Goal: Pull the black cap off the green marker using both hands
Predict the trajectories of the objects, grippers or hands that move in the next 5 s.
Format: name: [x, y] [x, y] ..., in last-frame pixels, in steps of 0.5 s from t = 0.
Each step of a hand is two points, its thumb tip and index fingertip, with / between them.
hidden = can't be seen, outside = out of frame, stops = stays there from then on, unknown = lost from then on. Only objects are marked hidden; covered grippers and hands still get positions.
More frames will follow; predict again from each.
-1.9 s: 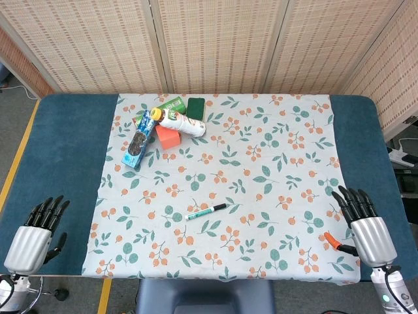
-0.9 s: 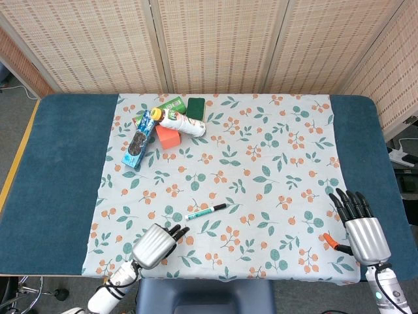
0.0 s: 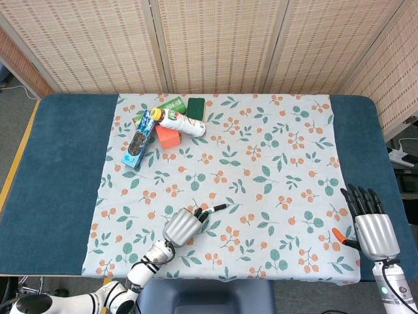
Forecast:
green and white marker: [202, 212] [202, 211] [199, 213] [198, 213] [198, 211] [193, 207] [195, 209] [195, 212] stops
left robot hand: [198, 219]/[208, 213] [196, 216]/[204, 209] [194, 216]/[200, 210] [193, 215]/[199, 209] [193, 213]/[199, 207] [188, 211]/[194, 203] [190, 213]/[196, 205] stops
right robot hand: [333, 229]/[341, 189] [334, 228]/[343, 189] [334, 228]/[343, 188] [322, 231]/[329, 192] [282, 226]/[281, 202] [234, 218]/[233, 203] [221, 215]/[220, 203] [217, 215]/[216, 206] stops

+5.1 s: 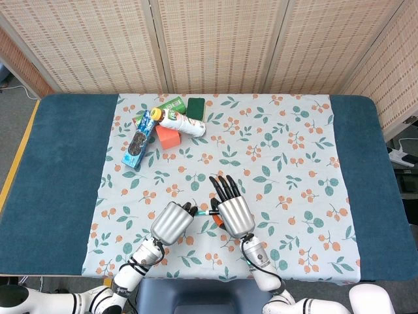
green and white marker: [195, 213] [196, 214] [195, 212] [194, 212] [194, 212] [194, 212] [195, 212] [192, 210] [183, 207] [170, 212] [168, 215]
black marker cap: [216, 212] [216, 212] [215, 211] [214, 211] [214, 211] [214, 211] [215, 211] [217, 210] [229, 207] [238, 214] [236, 210]
left robot hand: [191, 216]/[197, 209] [191, 216]/[197, 210] [189, 215]/[195, 208] [189, 215]/[195, 207] [189, 214]/[195, 207] [189, 215]/[195, 208] [189, 215]/[195, 208] [188, 213]/[194, 206] [179, 211]/[184, 203] [167, 214]/[172, 207] [167, 217]/[176, 203]
right robot hand: [214, 215]/[214, 208] [214, 215]/[214, 209] [214, 215]/[215, 209] [213, 214]/[205, 193] [214, 215]/[208, 200] [214, 215]/[213, 208] [215, 215]/[214, 208] [217, 213]/[216, 207] [229, 210]/[228, 204] [238, 217]/[237, 210] [243, 217]/[236, 195]

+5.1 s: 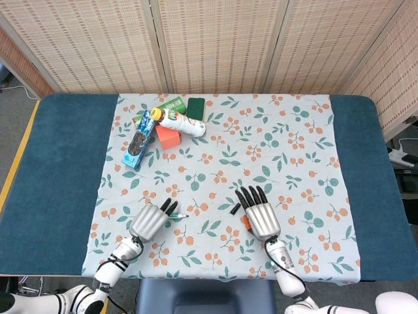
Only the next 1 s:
left robot hand: [168, 217]/[177, 201] [113, 231]/[117, 205] [70, 243]/[70, 209]
right robot hand: [244, 217]/[236, 191] [302, 227]/[303, 193] [349, 235]/[357, 195]

